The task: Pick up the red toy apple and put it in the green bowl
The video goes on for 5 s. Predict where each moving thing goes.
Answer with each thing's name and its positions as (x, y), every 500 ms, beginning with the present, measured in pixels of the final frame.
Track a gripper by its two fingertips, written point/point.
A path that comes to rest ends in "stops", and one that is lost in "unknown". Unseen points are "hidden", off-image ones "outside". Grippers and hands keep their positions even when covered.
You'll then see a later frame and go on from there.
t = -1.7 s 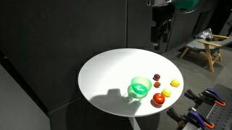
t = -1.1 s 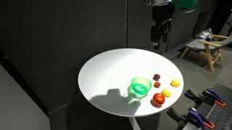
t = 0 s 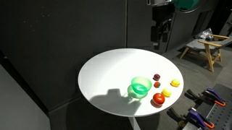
gripper: (166, 42)/(158, 49) (166, 42)/(158, 49) (167, 42)/(159, 49) (173, 49)/(165, 56) (178, 59)/(170, 67) (177, 67)/(170, 75) (174, 73)/(166, 81) (173, 75)/(166, 83) (173, 75)/(166, 83) (172, 77)/(164, 85) (167, 81)/(161, 89)

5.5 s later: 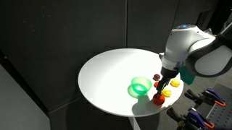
red toy apple: (158, 99) (158, 99) (158, 99) (158, 99) (158, 99) (159, 99) (159, 98) (162, 96) (165, 92) (164, 85) (162, 84)
gripper: (166, 85)/(160, 93) (168, 88)/(161, 96) (167, 90)/(160, 98) (166, 93)/(159, 100) (165, 93)/(158, 100) (164, 94)/(157, 102) (163, 96)/(157, 102) (165, 94)/(159, 101) (168, 88)/(163, 95) (167, 82)/(162, 89) (166, 79)/(159, 85)

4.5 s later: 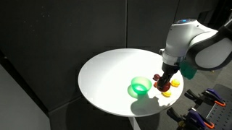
red toy apple: (164, 86) (163, 84) (161, 82) (161, 81) (159, 80) (155, 77) (150, 76) (147, 78) (146, 81) (146, 82) (142, 84)
gripper: (168, 82)/(162, 89) (166, 79)/(160, 86) (165, 79)/(159, 85) (165, 79)/(159, 85) (164, 77)/(158, 83) (159, 74)/(153, 80) (154, 73)/(148, 78) (151, 75)/(144, 80) (150, 78)/(144, 83) (150, 80)/(144, 85) (151, 80)/(144, 86)

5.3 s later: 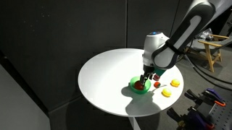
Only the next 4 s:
gripper: (151, 79)/(144, 86) (152, 78)/(145, 84) (155, 75)/(147, 80) (159, 73)/(151, 79) (164, 71)/(156, 77) (169, 68)/(160, 74) (170, 65)/(160, 70) (172, 63)/(163, 68) (174, 61)/(164, 66)

